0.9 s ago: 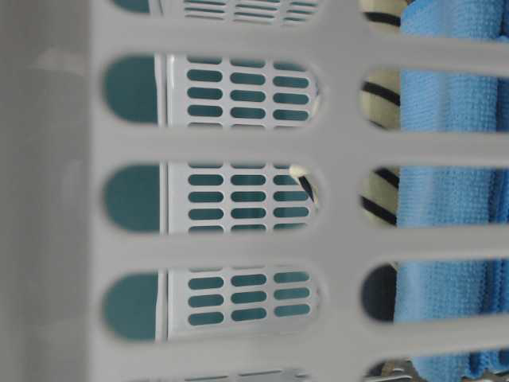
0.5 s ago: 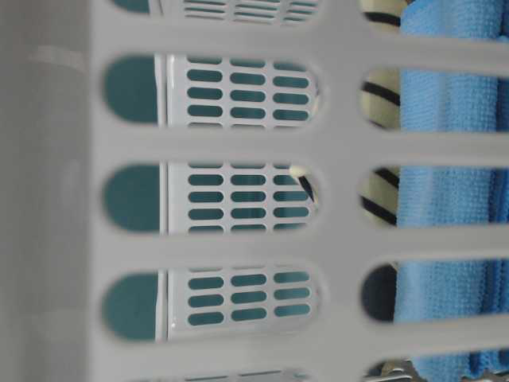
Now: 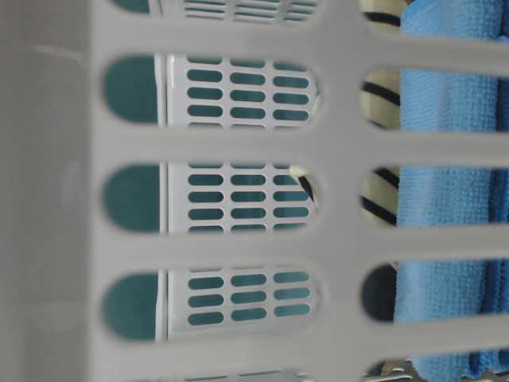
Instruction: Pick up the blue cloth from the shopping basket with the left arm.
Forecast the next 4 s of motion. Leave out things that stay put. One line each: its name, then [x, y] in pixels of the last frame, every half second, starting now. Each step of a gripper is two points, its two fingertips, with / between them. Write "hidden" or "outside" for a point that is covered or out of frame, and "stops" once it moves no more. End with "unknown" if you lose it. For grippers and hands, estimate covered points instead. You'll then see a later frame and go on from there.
blue cloth: [464, 181] [464, 181] [464, 181] [468, 180] [385, 169] [155, 158] hidden hidden hidden
robot gripper: outside [163, 251]/[131, 243] [367, 187]/[338, 197] [465, 189]/[451, 200] [402, 177]/[397, 188] [143, 166]/[140, 175] outside outside outside

